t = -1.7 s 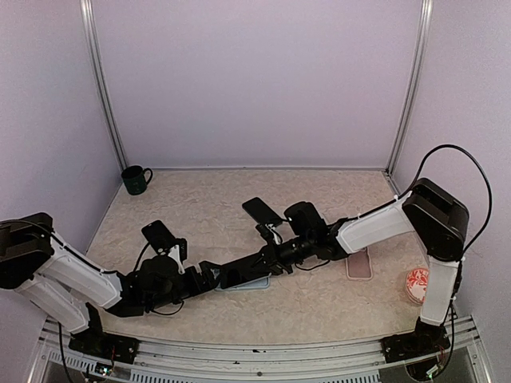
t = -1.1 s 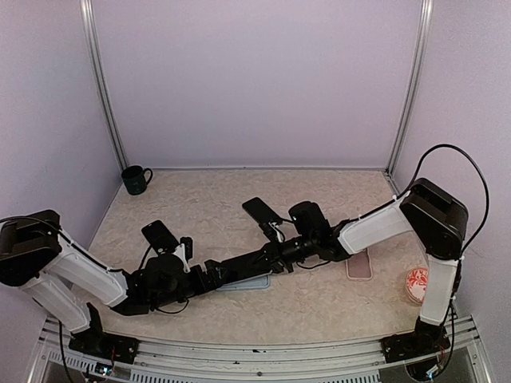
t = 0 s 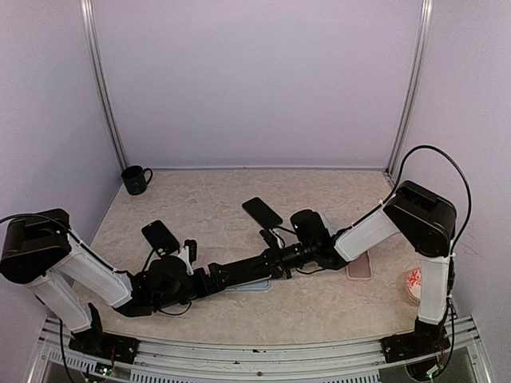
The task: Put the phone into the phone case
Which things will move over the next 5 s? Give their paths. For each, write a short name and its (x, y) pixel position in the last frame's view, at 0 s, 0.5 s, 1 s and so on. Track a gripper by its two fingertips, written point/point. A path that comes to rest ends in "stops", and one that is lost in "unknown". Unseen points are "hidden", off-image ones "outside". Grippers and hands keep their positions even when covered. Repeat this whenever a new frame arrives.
robot's left gripper: (213, 280)/(234, 272) (213, 281)/(234, 272) (214, 280)/(235, 272) (215, 279)/(236, 271) (215, 279)/(237, 272) (215, 280)/(237, 274) (214, 276)/(235, 270) (210, 273)/(233, 266) (220, 280)/(240, 273) (231, 281)/(245, 275) (232, 281)/(242, 277)

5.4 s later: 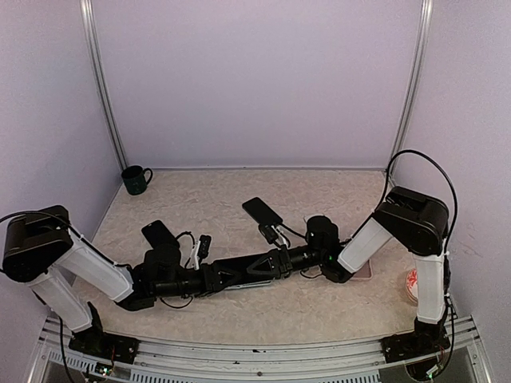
black phone: (244, 270) (248, 271) (244, 271) (240, 266) (239, 264) (241, 266) (247, 264) (261, 253) (272, 247) (273, 251) (268, 253)
light blue phone case: (244, 274) (242, 275) (240, 274) (237, 267) (237, 264) (239, 266) (245, 263) (260, 252) (271, 246) (272, 250) (267, 253)
robot's left gripper: (234, 279)/(240, 276) (237, 277)/(241, 275) (235, 276)/(237, 275) (231, 272)/(233, 271) (228, 262)/(229, 263) (230, 271)/(231, 272) (234, 270)/(234, 272) (240, 271)/(240, 273) (265, 248)/(265, 249) (262, 258)/(263, 260) (257, 258)/(258, 259)
robot's right gripper: (248, 272)/(248, 272) (247, 273)/(249, 276) (247, 273)/(250, 276) (255, 272)/(262, 273) (271, 270)/(274, 267) (284, 274)/(275, 267) (290, 277)/(274, 268) (285, 272)/(275, 262) (306, 251)/(300, 236) (291, 260)/(289, 248) (290, 261)/(287, 249)

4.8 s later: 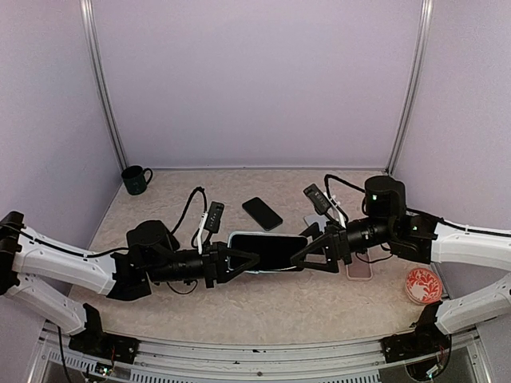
robot's left gripper: (258, 257)/(258, 259) (257, 259)/(258, 261) (257, 259)/(258, 261) (257, 260)/(258, 261) (256, 261)/(257, 262) (253, 262)/(254, 264) (250, 262)/(251, 264) (252, 260)/(252, 262) (251, 256)/(251, 258) (248, 254)/(248, 257) (251, 260)/(250, 262)
robot's right gripper: (292, 260)/(288, 247) (288, 262)/(286, 250) (289, 262)/(286, 250) (287, 265)/(283, 253) (285, 268)/(281, 256) (284, 270)/(278, 257) (284, 272)/(274, 257) (294, 275)/(281, 256) (310, 268)/(296, 246) (307, 260)/(296, 245) (306, 270)/(287, 256)

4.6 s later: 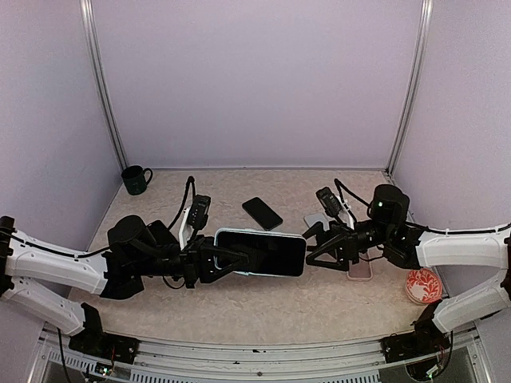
black phone: (260, 254) (262, 255) (260, 255) (259, 258) (260, 262) (257, 263) (254, 271) (265, 283) (269, 282) (276, 280) (281, 282)
light blue phone case: (259, 253) (261, 254) (259, 255) (259, 258) (259, 261) (257, 263) (254, 271) (265, 283) (270, 282) (276, 280) (281, 282)
robot's left gripper: (249, 256)/(248, 258) (251, 260)/(250, 262) (248, 256)/(248, 258) (248, 261)/(247, 262) (248, 264)/(248, 266) (248, 266)/(248, 267) (247, 264)/(247, 267) (243, 267)/(244, 270) (241, 277)/(243, 280) (260, 281)/(262, 287) (274, 288)/(274, 292)
robot's right gripper: (307, 261)/(293, 247) (305, 270)/(286, 257) (316, 276)/(290, 257) (304, 275)/(282, 264) (298, 272)/(283, 267) (293, 271)/(286, 269) (283, 270)/(278, 269) (273, 264)/(273, 263) (273, 255)/(273, 254) (280, 254)/(279, 253) (288, 256)/(286, 255)

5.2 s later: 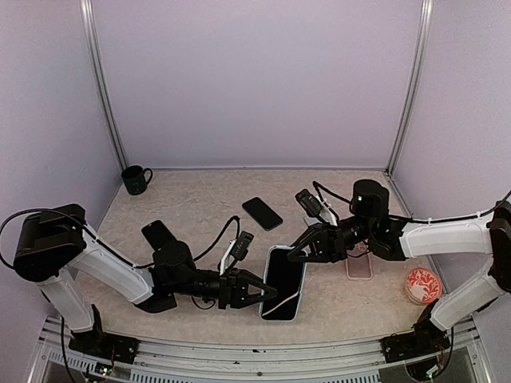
black phone: (283, 284) (284, 289) (276, 299) (273, 305) (271, 308) (271, 309) (270, 308) (266, 308) (266, 311) (267, 310) (270, 298)
light blue phone case: (283, 284) (284, 289) (276, 298) (273, 304) (271, 307) (271, 308) (270, 307) (266, 307) (266, 311) (267, 310) (270, 298)
robot's left gripper: (277, 291)/(276, 293) (276, 295)/(277, 296) (267, 304)/(268, 306) (262, 310)/(263, 313) (262, 313)/(263, 315) (262, 311)/(264, 314) (260, 311)/(261, 314) (257, 311)/(258, 314) (256, 313)/(257, 316) (257, 316)/(258, 319) (257, 300)/(262, 316)
robot's right gripper: (288, 257)/(286, 257) (290, 262)/(282, 255) (282, 265)/(277, 254) (281, 281)/(277, 271) (273, 287)/(270, 281) (273, 284)/(272, 282) (277, 288)/(274, 276) (278, 287)/(277, 285) (277, 295)/(276, 287) (275, 299)/(274, 298) (281, 295)/(280, 294)

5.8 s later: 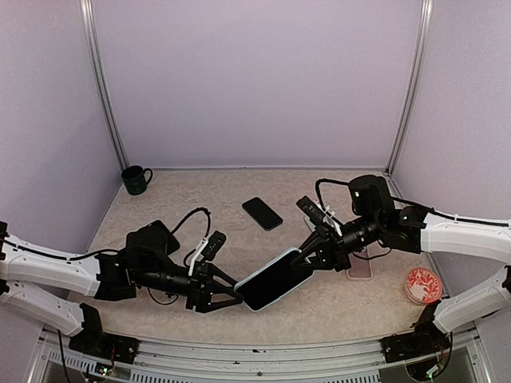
black phone: (275, 280) (275, 281) (278, 276) (278, 270) (279, 272) (276, 278) (276, 262) (275, 255) (271, 254) (264, 253) (259, 253)
light blue phone case: (275, 279) (275, 280) (278, 275) (278, 269) (279, 272) (276, 278) (276, 262) (275, 255) (271, 254) (264, 253) (259, 253)
robot's left gripper: (240, 287)/(242, 299) (242, 293)/(243, 296) (242, 285)/(246, 290) (231, 265)/(238, 275) (244, 272)/(248, 280) (247, 286)/(248, 288) (220, 252)/(232, 265) (229, 257)/(238, 270) (246, 256)/(249, 262) (248, 261)/(249, 263) (234, 260)/(236, 261)
robot's right gripper: (291, 264)/(291, 263) (292, 265)/(291, 263) (292, 263)/(292, 262) (296, 257)/(296, 256) (296, 259)/(295, 257) (291, 264)/(291, 263) (295, 250)/(295, 249) (298, 244)/(297, 243) (296, 244)/(296, 243) (296, 251)/(294, 241) (297, 237)/(305, 216)

